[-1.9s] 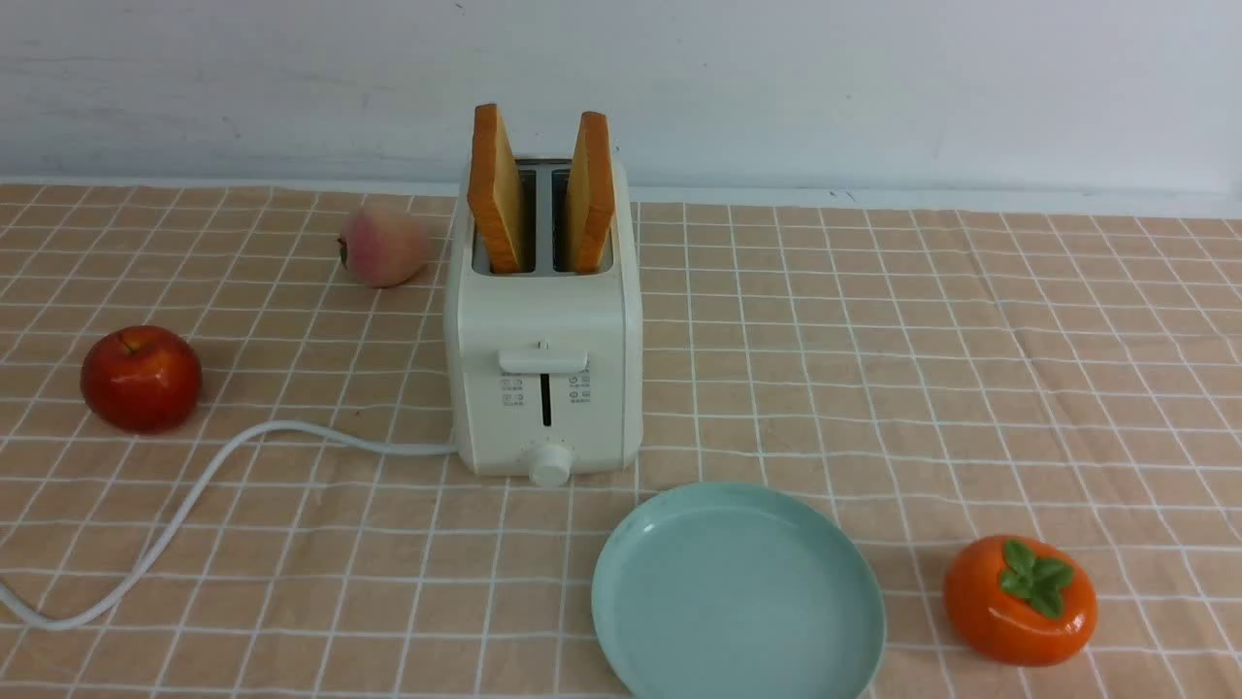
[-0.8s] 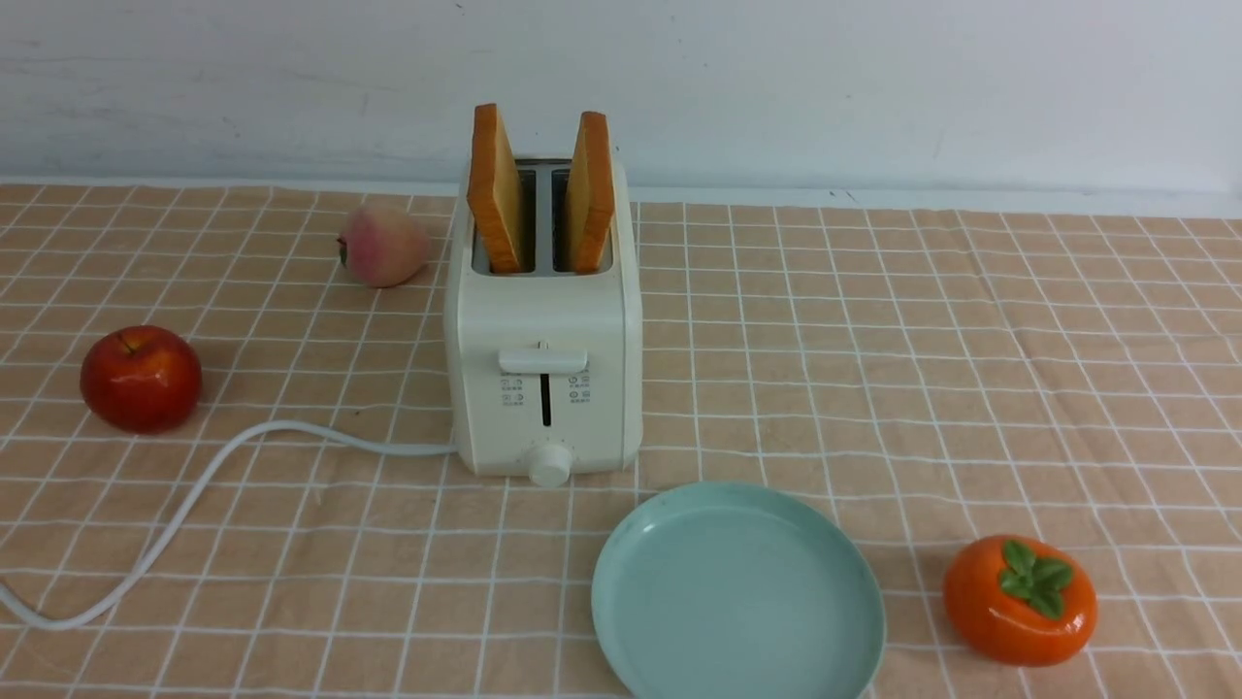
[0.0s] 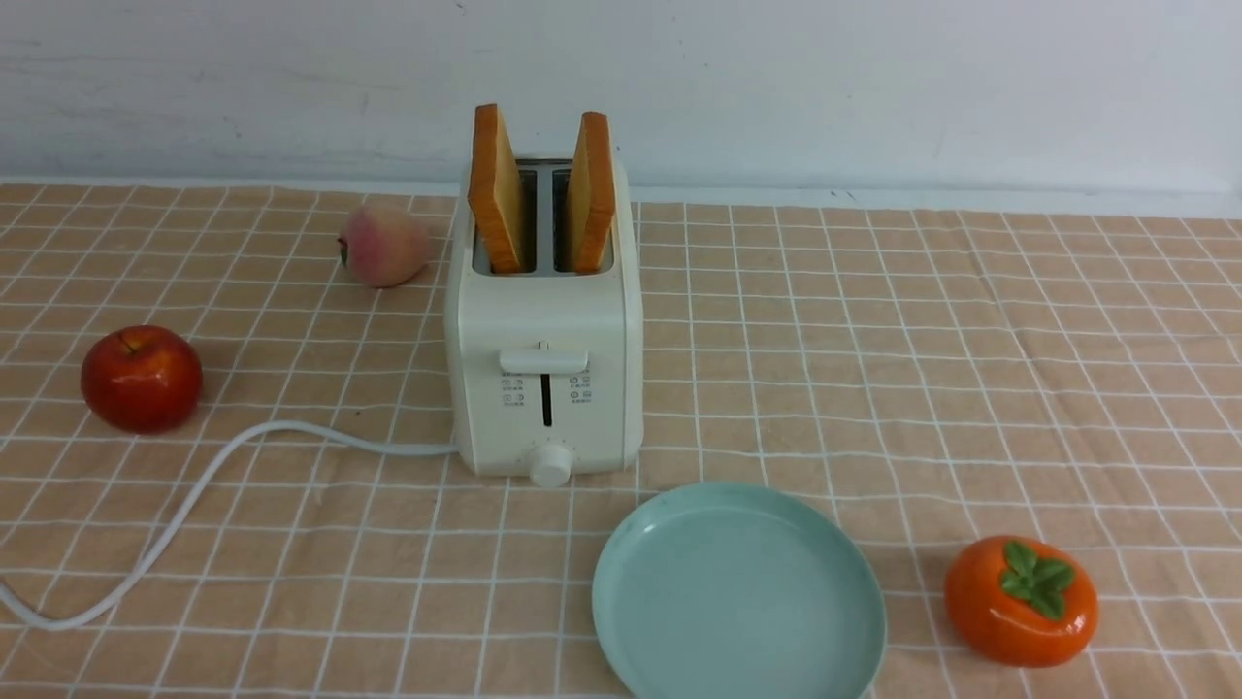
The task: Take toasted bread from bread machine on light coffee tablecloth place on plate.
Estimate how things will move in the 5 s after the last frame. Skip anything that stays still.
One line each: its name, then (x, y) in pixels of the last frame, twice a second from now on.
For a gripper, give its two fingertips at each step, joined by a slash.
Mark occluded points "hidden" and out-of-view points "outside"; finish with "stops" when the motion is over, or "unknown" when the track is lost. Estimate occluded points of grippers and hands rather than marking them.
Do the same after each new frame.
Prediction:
toasted bread slice: (590, 200) (590, 200) (590, 200) (590, 200) (590, 200) (590, 200) (599, 101) hidden (757, 530) (718, 546) (736, 576)
robot's left gripper: outside outside outside outside (57, 400)/(110, 373) (221, 469)/(272, 467) (231, 478)/(281, 478) (234, 469)/(284, 469) (234, 476)/(285, 476) (245, 497)/(295, 496) (247, 498)/(297, 496)
robot's right gripper: outside outside outside outside (942, 279)/(980, 289) (572, 157)/(633, 160) (586, 166)/(602, 167) outside (864, 434)/(883, 439) (728, 497)/(745, 502) (770, 375)/(836, 387)

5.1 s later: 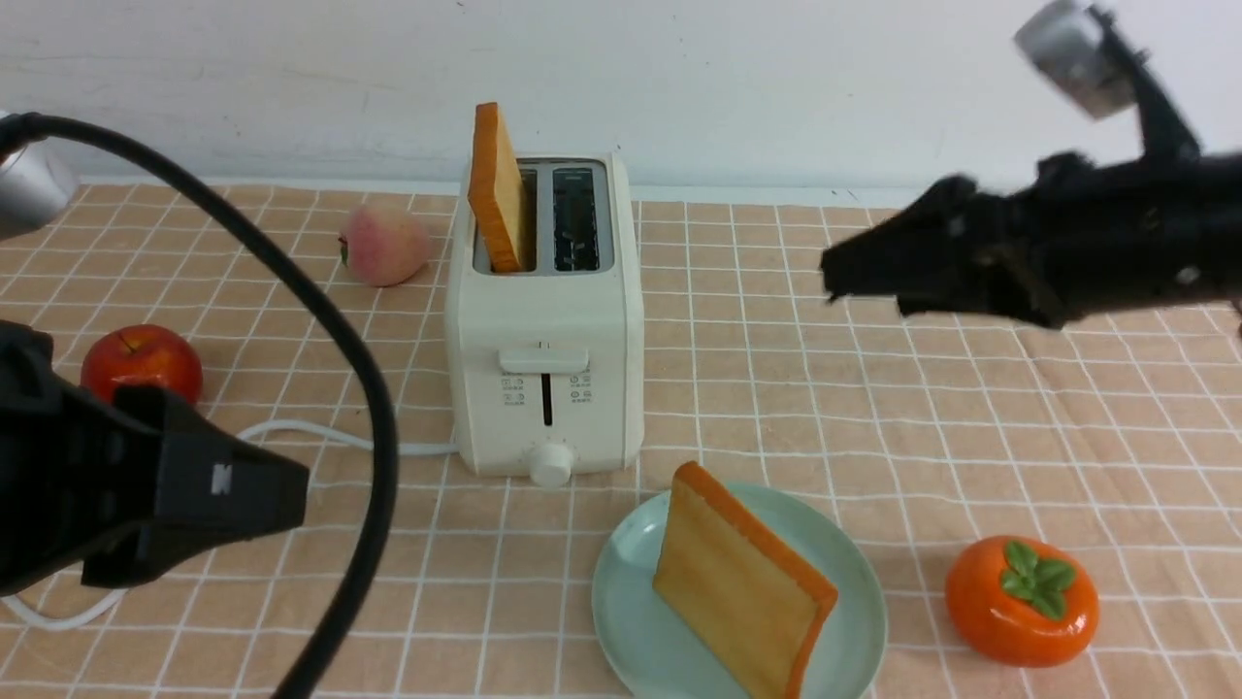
toasted bread slice: (743, 582) (788, 584) stops
toasted bread slice: (497, 196) (497, 196) (497, 196) (484, 167) (462, 118) (627, 292) (746, 460) (727, 538) (709, 580) (691, 596) (691, 596)
robot's left gripper: (247, 498)/(297, 496) (335, 248)/(378, 232) (371, 158)/(429, 146) (455, 194)/(506, 184) (449, 121)/(464, 118) (412, 66)/(432, 60) (698, 449)/(708, 440) (690, 509)/(716, 491) (475, 623)/(574, 598) (235, 504)/(287, 498) outside
robot's right gripper: (826, 276)/(888, 291) outside (1240, 44)/outside (1124, 239)/(1187, 195) (1126, 243)/(1188, 199) (1143, 243)/(1202, 200) (1151, 259)/(1199, 222) (1147, 338)/(1189, 299) (1140, 338)/(1181, 300) (1190, 302)/(1200, 300) (1233, 615)/(1233, 615)

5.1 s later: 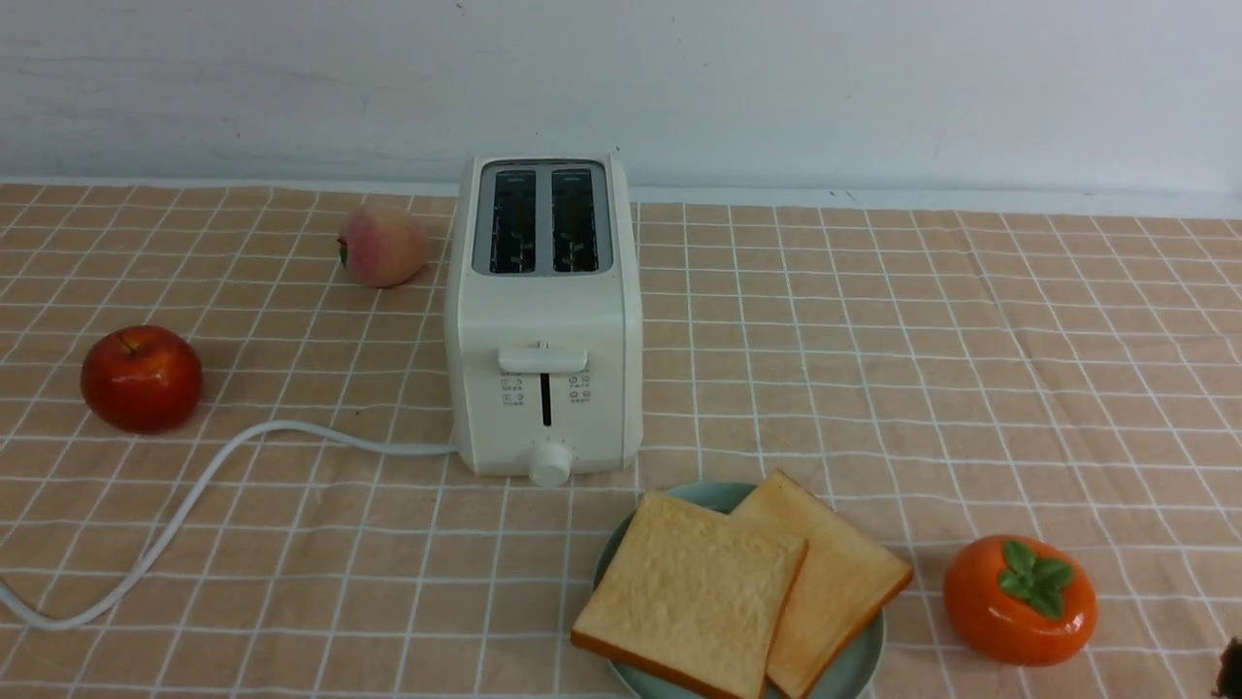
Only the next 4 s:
robot's right gripper: (1232, 662)/(1232, 662) outside outside outside outside outside outside outside outside

